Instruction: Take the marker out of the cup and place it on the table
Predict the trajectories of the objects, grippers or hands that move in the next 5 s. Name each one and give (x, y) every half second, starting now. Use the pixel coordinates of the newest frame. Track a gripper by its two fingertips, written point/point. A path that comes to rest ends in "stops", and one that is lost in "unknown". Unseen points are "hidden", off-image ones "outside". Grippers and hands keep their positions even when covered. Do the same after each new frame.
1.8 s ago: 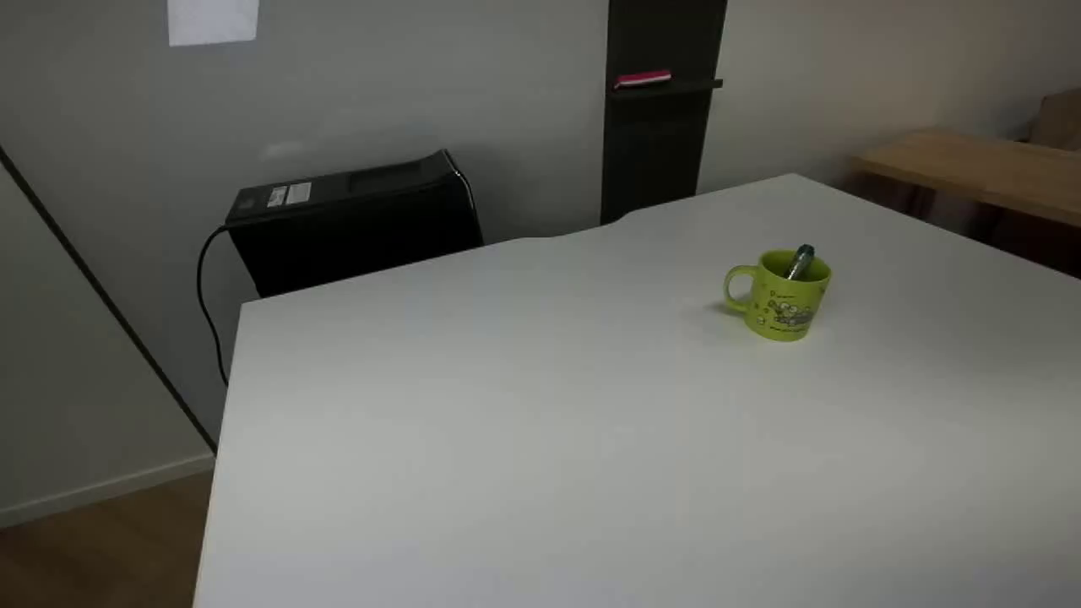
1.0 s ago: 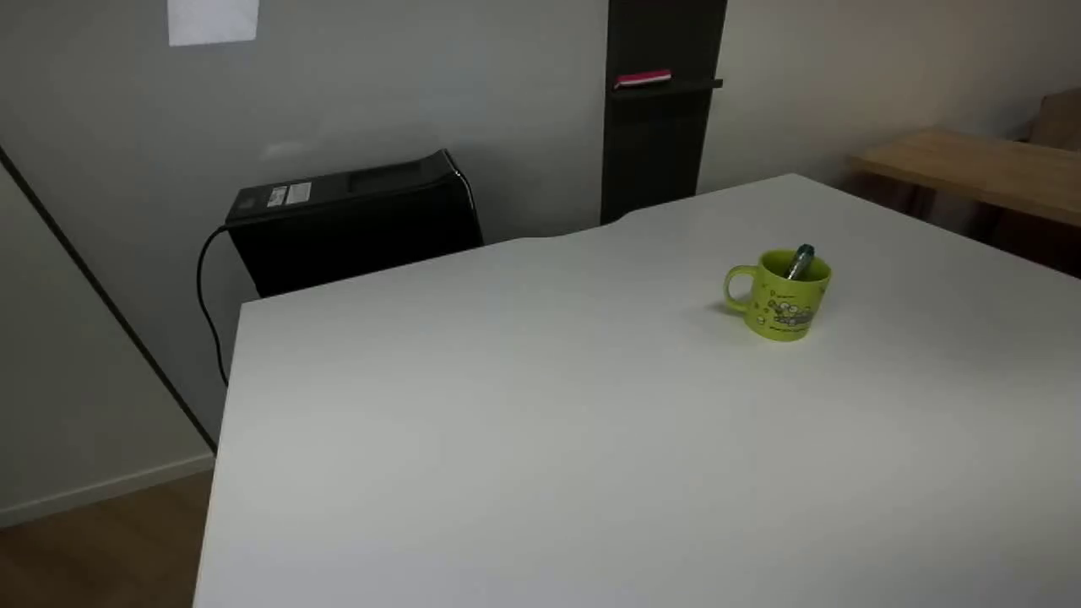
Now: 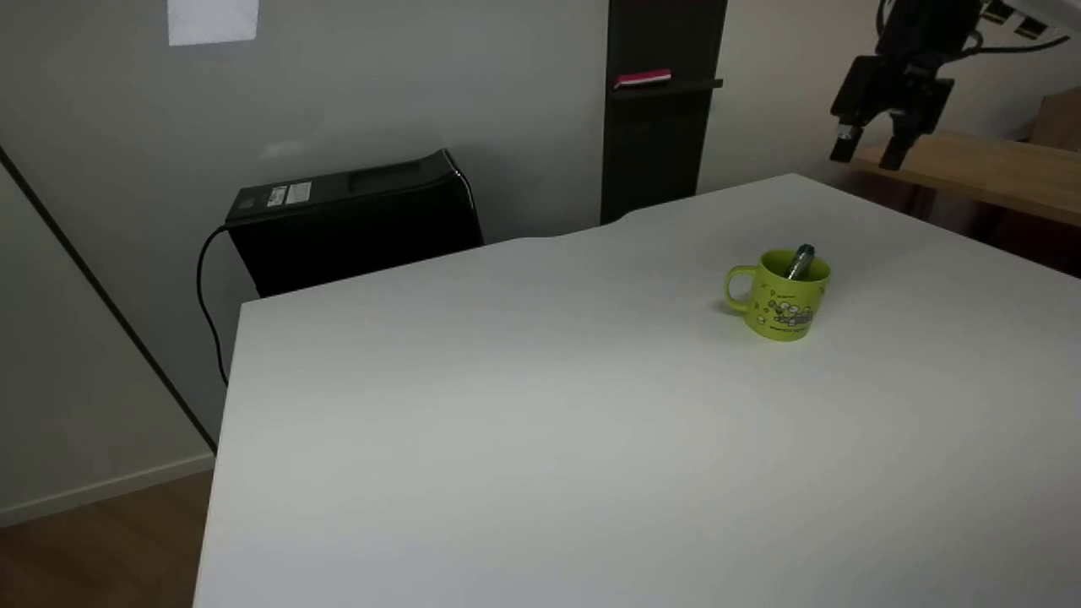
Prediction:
gripper: (890, 168)/(845, 162) (839, 204)/(795, 199) (853, 227)/(809, 225) (856, 231)/(812, 228) (856, 233)/(812, 230) (855, 233)/(811, 230) (851, 240)/(808, 240) (846, 256)/(803, 257) (843, 252)/(801, 254) (835, 252)/(801, 254) (823, 258)/(811, 260)

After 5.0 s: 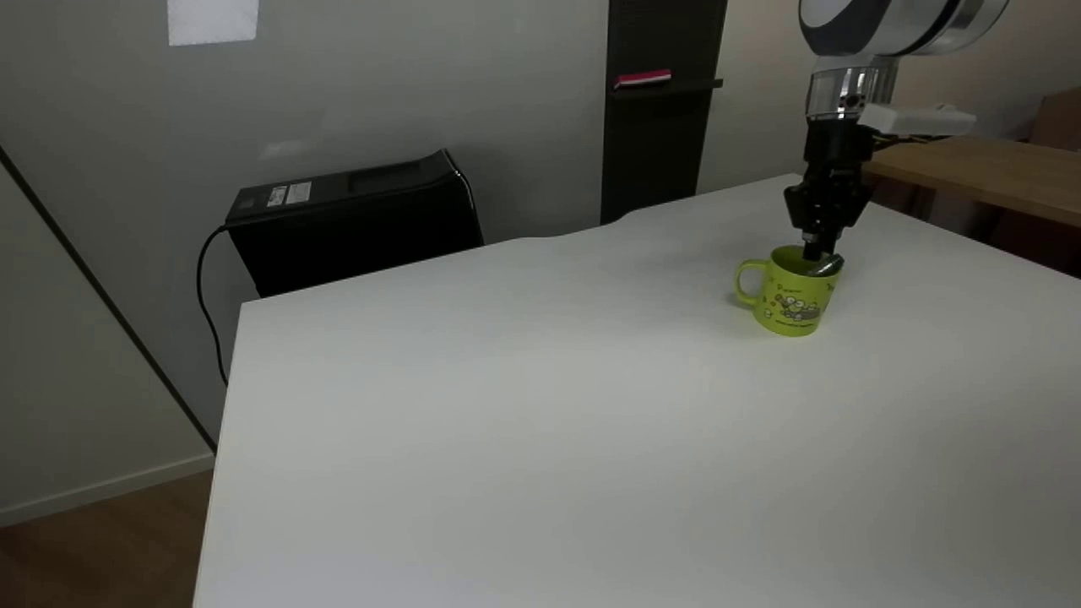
gripper: (823, 258)/(811, 260) (828, 263)/(818, 265) (837, 251)/(802, 259) (850, 220)/(788, 228) (887, 239)/(812, 247) (908, 245)/(828, 253) (892, 250)/(814, 249) (887, 265)/(809, 261) (864, 269)/(812, 265) (850, 264)/(819, 263) (841, 253)/(817, 252)

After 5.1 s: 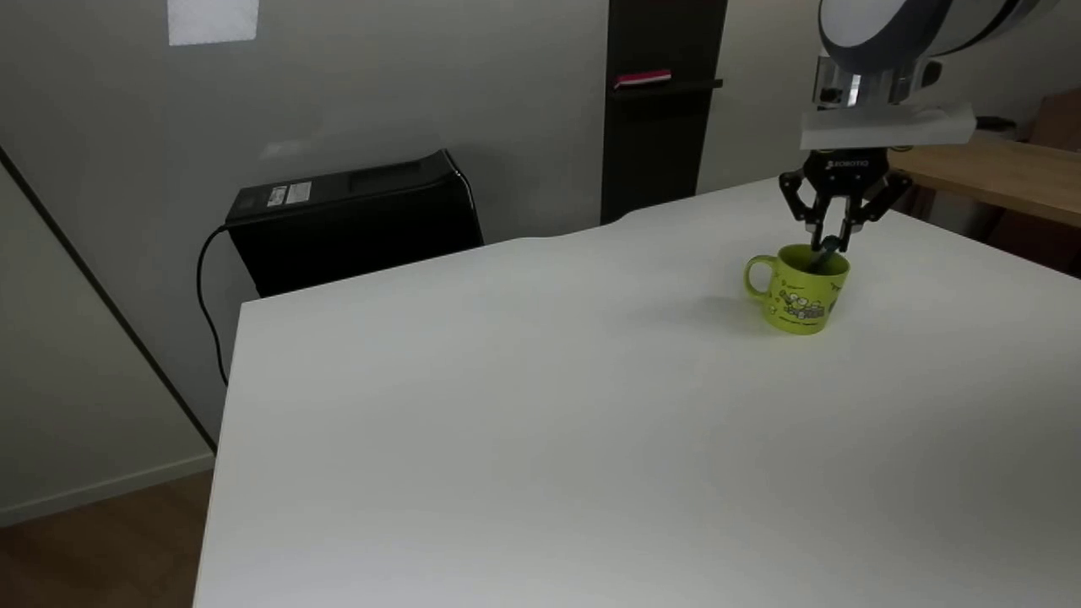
green marker: (811, 269) (808, 247) (794, 221) (762, 224) (759, 202) (733, 201) (703, 241) (672, 301) (670, 335) (681, 356) (689, 372)
lime green mug: (802, 289) (802, 289) (792, 287) (758, 284) stops
gripper: (839, 248)/(817, 247) (835, 217)/(815, 217) (823, 188)/(804, 188) (780, 200)/(762, 201) (778, 172)/(760, 174) (764, 156)/(746, 158) (705, 229)/(690, 232) (684, 298)/(669, 302) (703, 373)/(688, 377) (745, 384)/(710, 394) (757, 328)/(694, 343)

